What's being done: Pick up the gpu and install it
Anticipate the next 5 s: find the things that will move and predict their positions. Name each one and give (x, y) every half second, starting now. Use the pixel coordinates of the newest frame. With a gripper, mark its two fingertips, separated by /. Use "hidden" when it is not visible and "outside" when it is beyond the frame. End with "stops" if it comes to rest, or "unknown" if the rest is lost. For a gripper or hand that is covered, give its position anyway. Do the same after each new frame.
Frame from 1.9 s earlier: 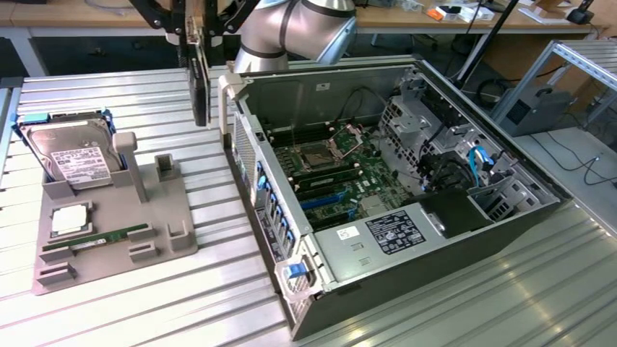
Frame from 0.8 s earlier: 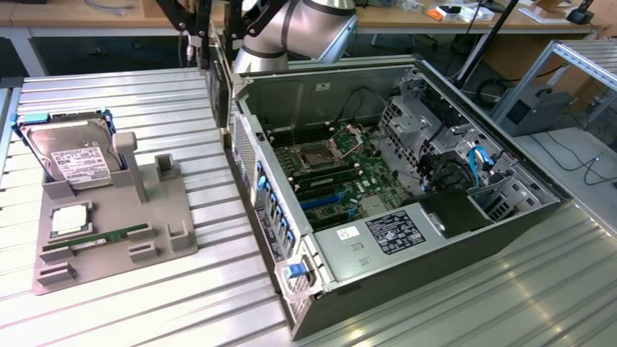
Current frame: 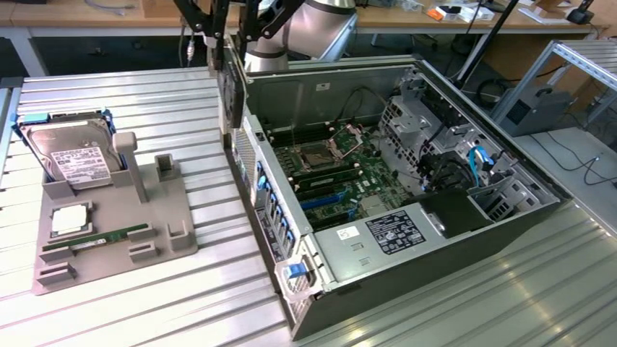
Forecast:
graphics card with black fan: (231, 85) (239, 85) (247, 85) (254, 85) (261, 85) (268, 86) (274, 86) (280, 86) (287, 87) (294, 88) (302, 89)
gripper: (236, 65)/(220, 64) (244, 66)/(227, 65) (251, 66)/(235, 65) (257, 67)/(242, 65) (263, 67)/(248, 66) (271, 68)/(256, 67) (277, 68)/(262, 67) (285, 69)/(270, 67) (292, 70)/(278, 68) (300, 71)/(286, 69) (309, 72)/(295, 70)

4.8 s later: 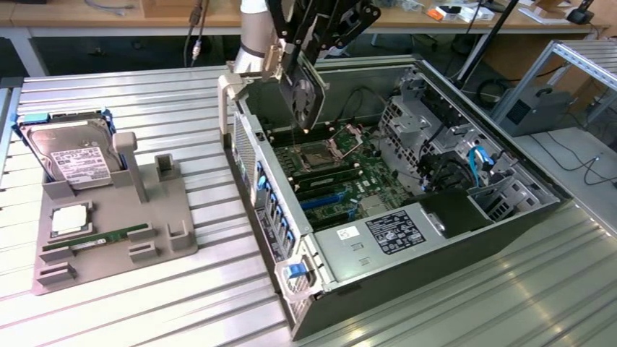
graphics card with black fan: (299, 89) (306, 89) (313, 90) (320, 92) (328, 93) (335, 93) (338, 97) (339, 102) (337, 108) (336, 112) (336, 116)
gripper: (305, 72)/(291, 70) (312, 73)/(298, 71) (318, 74)/(305, 72) (325, 75)/(312, 73) (332, 76)/(319, 74) (339, 78)/(327, 75) (346, 79)/(334, 77) (344, 88)/(333, 85) (343, 93)/(332, 91) (342, 99)/(331, 96) (341, 104)/(331, 101)

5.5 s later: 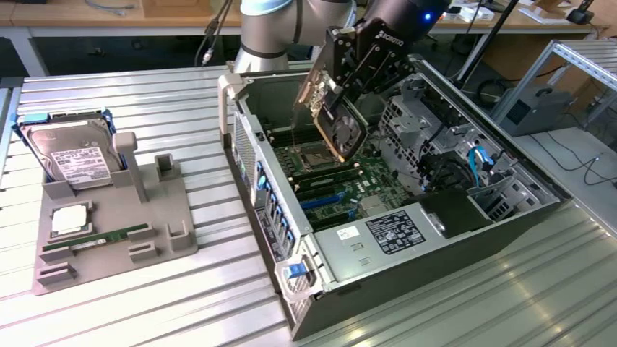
graphics card with black fan: (335, 120) (333, 125) (332, 129) (331, 134) (330, 137) (329, 141) (328, 145) (326, 149) (328, 150) (337, 150) (346, 149)
gripper: (341, 109)/(331, 106) (340, 113)/(330, 111) (339, 118)/(329, 115) (338, 123)/(328, 121) (337, 128)/(327, 125) (335, 132)/(326, 130) (334, 136)/(325, 134) (333, 140)/(324, 138) (334, 143)/(325, 141) (339, 143)/(330, 140) (351, 143)/(341, 143)

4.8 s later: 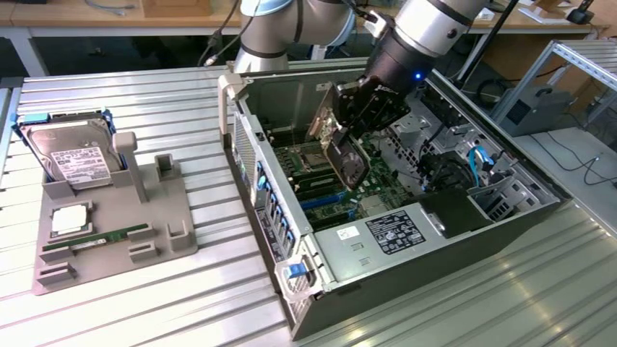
graphics card with black fan: (342, 149) (351, 149) (359, 149) (362, 148) (359, 143) (359, 139) (359, 136) (359, 132) (363, 128) (369, 126) (369, 126)
gripper: (346, 143)/(337, 142) (358, 143)/(348, 143) (367, 142)/(357, 143) (367, 142)/(358, 143) (363, 136)/(354, 137) (362, 132)/(353, 133) (366, 135)/(357, 137) (359, 124)/(350, 125) (368, 122)/(360, 123) stops

